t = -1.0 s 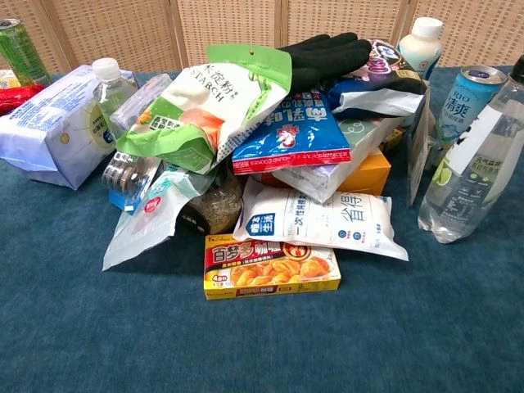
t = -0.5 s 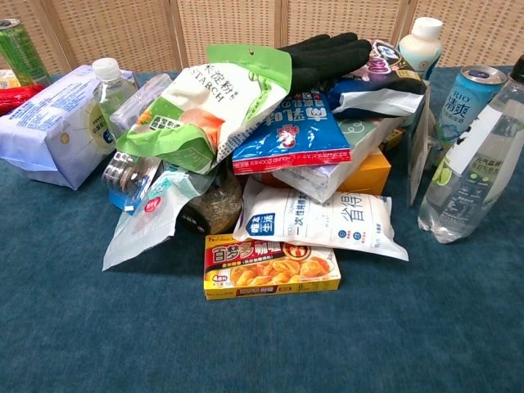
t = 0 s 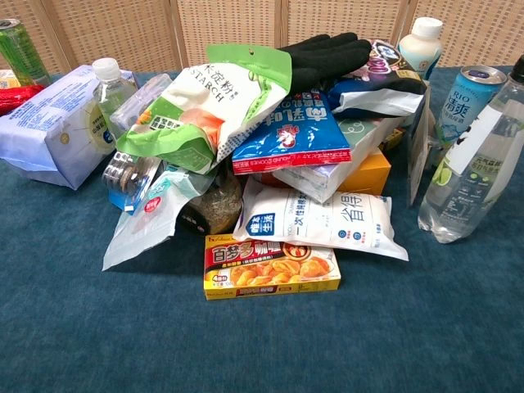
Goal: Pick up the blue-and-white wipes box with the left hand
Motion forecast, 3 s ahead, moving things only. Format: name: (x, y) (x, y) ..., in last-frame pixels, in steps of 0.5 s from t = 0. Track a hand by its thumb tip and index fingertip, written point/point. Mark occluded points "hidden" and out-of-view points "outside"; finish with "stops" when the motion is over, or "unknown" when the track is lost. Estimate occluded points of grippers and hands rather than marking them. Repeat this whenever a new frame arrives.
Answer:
blue-and-white wipes pack: (62, 126) (62, 126) (62, 126) (63, 129) (56, 126) (37, 70) (16, 4)
small translucent purple plastic box: (144, 106) (144, 106) (144, 106) (143, 107) (115, 139) (65, 186) (70, 185)
left robot hand: outside (5, 102)/(50, 62) (19, 100)/(93, 60) (32, 104)/(107, 75) (33, 100)/(95, 79) (7, 56)/(77, 43) outside

